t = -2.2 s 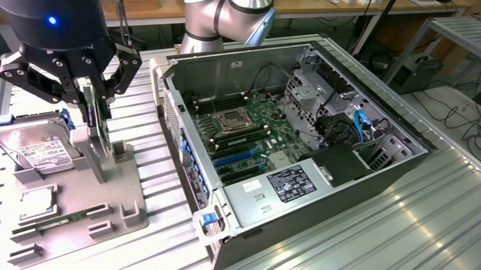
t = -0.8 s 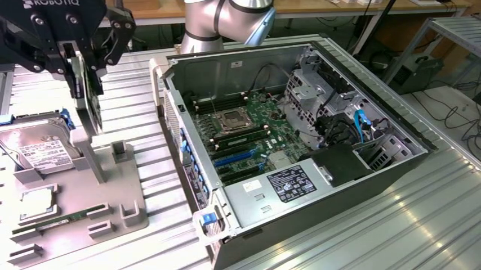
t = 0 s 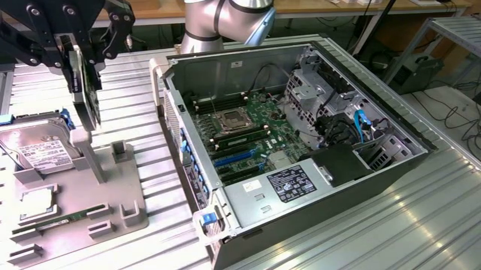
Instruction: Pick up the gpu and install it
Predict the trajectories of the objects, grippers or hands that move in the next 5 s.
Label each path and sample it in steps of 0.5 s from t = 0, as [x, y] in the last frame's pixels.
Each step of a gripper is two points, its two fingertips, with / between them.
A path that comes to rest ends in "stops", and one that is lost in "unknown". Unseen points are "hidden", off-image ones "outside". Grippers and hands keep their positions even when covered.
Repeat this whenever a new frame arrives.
graphics card with black fan: [86, 91] [92, 90] [98, 89] [105, 88] [110, 87] [114, 86] [119, 85] [122, 85] [128, 84] [133, 83] [138, 83]
gripper: [96, 86]/[79, 89] [100, 86]/[84, 88] [108, 85]/[92, 87] [114, 84]/[97, 86] [118, 83]/[102, 86] [122, 83]/[107, 85] [127, 82]/[111, 84] [130, 82]/[115, 84] [135, 81]/[119, 83] [139, 81]/[124, 83] [144, 80]/[129, 82]

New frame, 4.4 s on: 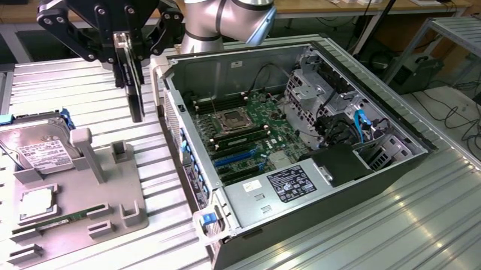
graphics card with black fan: [132, 83] [137, 83] [142, 82] [146, 82] [150, 81] [155, 81] [160, 80] [166, 79] [171, 79] [176, 78] [182, 78]
gripper: [138, 81]/[123, 83] [143, 80]/[128, 82] [147, 80]/[132, 82] [150, 80]/[136, 81] [154, 79]/[140, 81] [158, 79]/[144, 80] [163, 78]/[149, 80] [169, 77]/[155, 79] [173, 76]/[160, 78] [178, 76]/[165, 78] [183, 75]/[170, 77]

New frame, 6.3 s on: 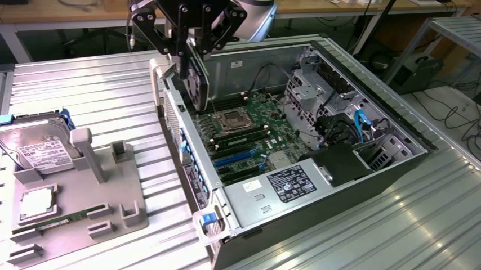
graphics card with black fan: [198, 76] [201, 76] [204, 75] [206, 75] [208, 74] [211, 74] [213, 74] [215, 74] [217, 73] [219, 73] [221, 73]
gripper: [197, 73]/[184, 75] [200, 73]/[188, 74] [203, 72]/[191, 74] [205, 72]/[193, 74] [207, 72]/[195, 73] [209, 71]/[197, 73] [211, 71]/[199, 73] [213, 71]/[201, 73] [215, 71]/[203, 73] stops

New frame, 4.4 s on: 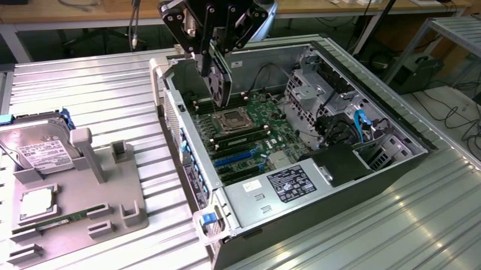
graphics card with black fan: [219, 73] [221, 73] [223, 72] [227, 72] [236, 71] [250, 70] [263, 68] [271, 67] [278, 66] [282, 65] [282, 65]
gripper: [216, 71]/[205, 73] [218, 71]/[206, 73] [221, 71]/[210, 72] [224, 71]/[212, 72] [231, 70]/[220, 72] [243, 69]/[232, 70] [269, 68]/[260, 69] [284, 67]/[275, 69] stops

